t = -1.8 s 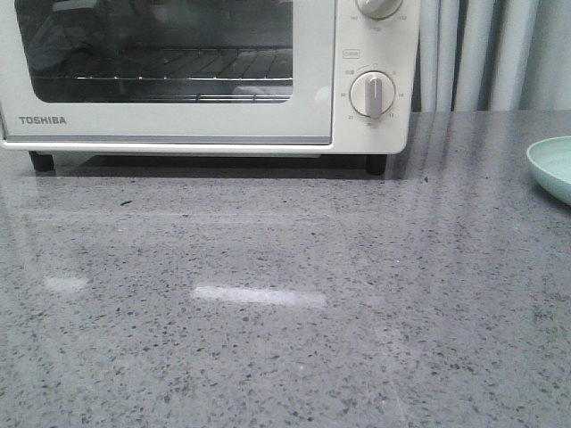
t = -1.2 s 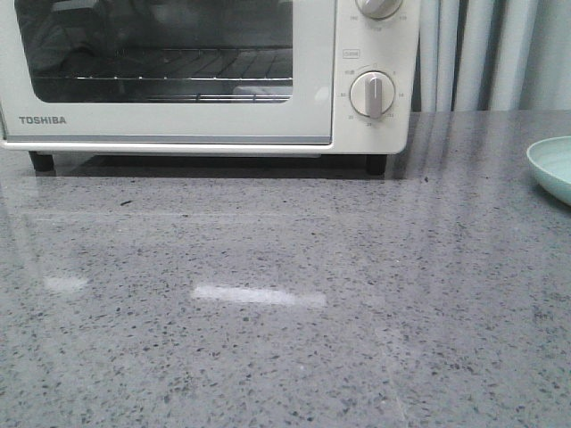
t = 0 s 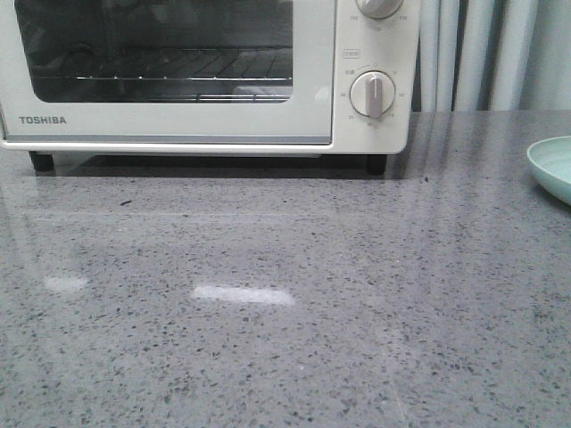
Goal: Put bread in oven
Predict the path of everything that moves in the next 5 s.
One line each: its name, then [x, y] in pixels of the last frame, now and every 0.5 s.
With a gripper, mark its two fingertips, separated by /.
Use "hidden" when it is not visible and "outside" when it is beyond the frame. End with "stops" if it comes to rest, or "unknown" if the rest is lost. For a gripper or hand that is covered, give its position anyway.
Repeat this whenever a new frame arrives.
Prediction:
white oven door with glass window: [166, 70] [166, 70] [166, 70] [166, 70] [165, 102] [164, 142] [163, 183] [162, 191] stops
wire oven rack: [178, 66] [178, 66] [178, 66] [178, 66] [177, 72] [174, 80] [172, 88] stops

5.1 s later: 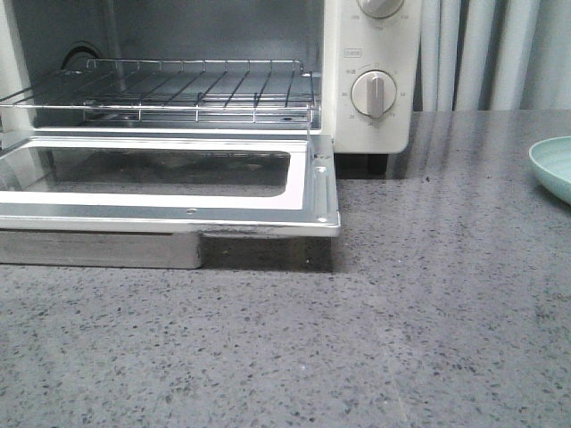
golden croissant bread: hidden hidden [459, 23] [258, 71] [203, 54] [181, 59] [186, 67] stops
black robot gripper: outside outside outside [355, 56]/[306, 35] [277, 47]/[229, 26] [224, 52]/[185, 23] [154, 49]/[137, 26] [105, 37]/[81, 20] [146, 71]/[211, 15] outside outside

